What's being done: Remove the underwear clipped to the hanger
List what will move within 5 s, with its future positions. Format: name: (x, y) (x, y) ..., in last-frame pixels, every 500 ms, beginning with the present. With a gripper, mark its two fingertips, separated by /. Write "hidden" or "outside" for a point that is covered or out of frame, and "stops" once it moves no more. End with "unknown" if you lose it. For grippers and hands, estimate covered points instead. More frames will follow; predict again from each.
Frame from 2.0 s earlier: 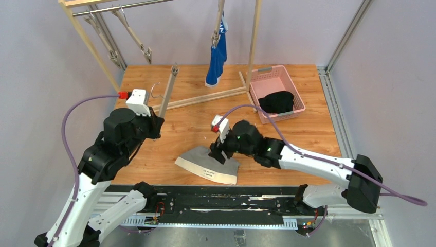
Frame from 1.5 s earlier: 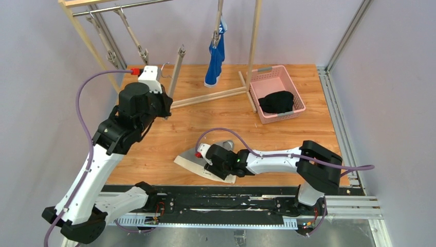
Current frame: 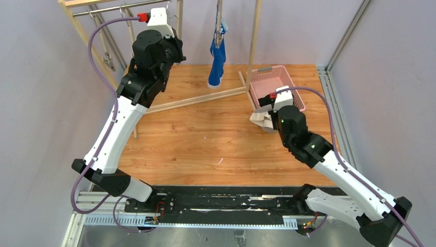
grey underwear with beige waistband: (263, 119) (283, 108) (298, 95) (294, 89) (289, 90) (285, 76) (277, 82) (269, 89) stops
wooden clip hanger: (178, 26) (168, 19) (166, 18) (163, 18) (159, 21) (157, 26) (158, 28) (158, 29) (158, 27) stops
robot's left gripper: (179, 41)/(180, 41) (169, 34)/(169, 34) (169, 35)/(169, 35) (165, 30)/(166, 30) (156, 37)/(165, 35) (141, 39)/(154, 35) (137, 54)/(149, 49) (129, 55)/(142, 52) (172, 23)/(187, 24) (197, 15)/(212, 18) (211, 20)/(225, 22)
robot's right gripper: (277, 109)/(278, 109) (301, 81)/(302, 81) (313, 73)/(313, 73) (306, 73)/(306, 73) (298, 74)/(299, 74) (296, 59)/(296, 59) (281, 73)/(282, 73) (267, 87)/(279, 85) (282, 77)/(296, 75) (279, 89)/(293, 86) (273, 92)/(286, 88)

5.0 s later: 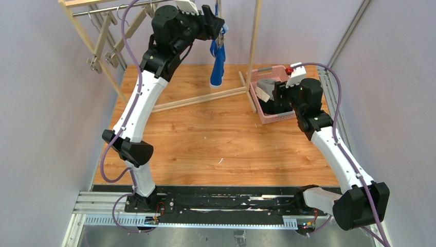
blue underwear: (217, 49) (216, 45) (217, 43) (217, 46) (223, 39) (220, 38) (214, 40) (206, 47) (198, 95) (207, 130) (212, 138)
wooden clip hanger: (219, 20) (219, 20) (218, 19) (218, 18) (219, 17) (216, 17) (210, 17) (206, 25) (202, 76) (209, 109) (215, 120)
robot's left gripper: (210, 18)/(224, 20) (212, 22)/(225, 23) (208, 22)/(220, 24) (208, 23)/(219, 25) (216, 25)/(217, 26) (216, 25)/(216, 25) (208, 24)/(209, 24) (201, 35)/(202, 35) (193, 79)/(194, 80) (194, 126)/(194, 127) (200, 138)/(200, 138)
robot's right gripper: (273, 91)/(286, 87) (272, 91)/(286, 87) (271, 92)/(284, 87) (270, 92)/(284, 87) (270, 92)/(283, 87) (269, 93)/(283, 87) (268, 93)/(282, 88) (268, 94)/(281, 88) (266, 95)/(279, 90) (250, 107)/(264, 92) (245, 122)/(248, 99)

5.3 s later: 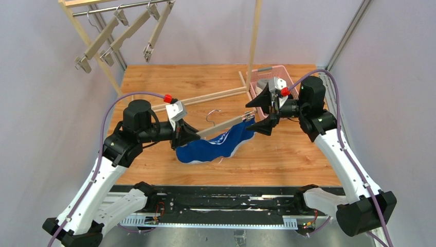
blue underwear: (215, 144) (211, 146) (206, 149) (202, 152) (204, 151) (206, 152) (209, 150) (212, 147) (214, 142) (215, 139) (216, 139)
wooden clip hanger: (219, 127) (220, 123) (220, 118) (220, 112) (225, 104) (230, 98) (234, 94) (235, 91) (234, 89) stops
robot's left gripper: (200, 136)/(200, 136) (201, 136)/(201, 137) (202, 134)/(202, 134) (201, 123)/(201, 124) (208, 113)/(208, 114) (211, 108)/(211, 109) (218, 110)/(219, 111) (219, 107)/(220, 107) (218, 100)/(219, 104) (201, 100)/(212, 115) (203, 106)/(214, 120)
robot's right gripper: (246, 128)/(245, 106) (244, 120)/(244, 115) (245, 121)/(246, 104) (252, 114)/(263, 95) (249, 109)/(255, 91) (245, 96)/(247, 77) (237, 88)/(238, 72) (236, 87)/(236, 71) (236, 80)/(236, 78) stops

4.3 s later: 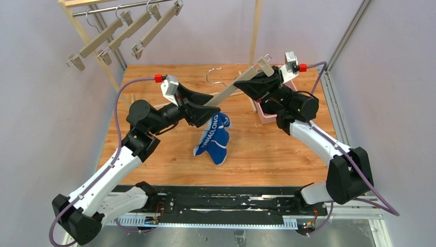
blue underwear: (215, 139) (216, 139) (217, 143) (220, 150) (225, 153) (227, 154) (227, 154) (227, 154) (227, 154) (226, 154) (223, 155)
wooden clip hanger: (233, 88) (236, 88) (238, 88) (238, 89) (238, 89) (237, 89) (236, 87) (235, 86) (211, 77) (197, 71) (203, 61)
robot's left gripper: (214, 97)/(220, 108) (197, 104)/(211, 119) (204, 105)/(215, 119) (212, 113)/(212, 114) (210, 100)/(217, 112) (218, 102)/(222, 110) (221, 102)/(223, 107) (222, 107)/(222, 108) (197, 93)/(197, 94) (191, 97)/(191, 97) (198, 72)/(198, 72)
robot's right gripper: (235, 80)/(235, 79) (237, 81)/(237, 79) (237, 83)/(237, 81) (238, 83)/(238, 82) (238, 84)/(238, 82) (238, 84)/(238, 82) (237, 85)/(237, 83) (237, 91)/(236, 78) (227, 108)/(231, 97) (225, 158)/(234, 146) (221, 169)/(228, 159)

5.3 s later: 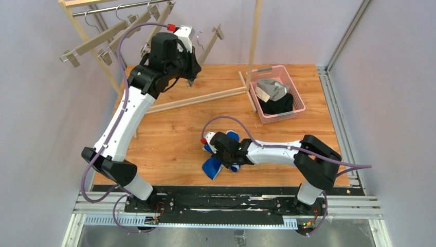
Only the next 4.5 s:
blue underwear: (221, 156) (248, 108) (275, 84) (271, 78) (267, 92) (271, 98) (272, 96) stops
wooden clip hanger: (205, 54) (198, 29) (190, 24) (190, 26) (189, 21) (191, 18) (191, 17) (190, 20) (186, 23) (185, 25)
robot's left gripper: (199, 68)/(200, 68) (195, 48)/(195, 48) (185, 39)/(186, 39) (186, 45)/(186, 45) (185, 36)/(186, 36) (189, 32)/(189, 32) (186, 30)/(189, 29) (181, 31)/(188, 31) (161, 49)/(168, 49) (138, 95)/(146, 95)
robot's right gripper: (223, 162)/(223, 161) (246, 119)/(247, 118) (284, 85)/(285, 85) (280, 73)/(281, 73) (271, 96)/(272, 96) (267, 108)/(279, 106) (273, 100)/(287, 98) (284, 90)/(301, 89) (296, 93)/(317, 93) (306, 109)/(327, 110)

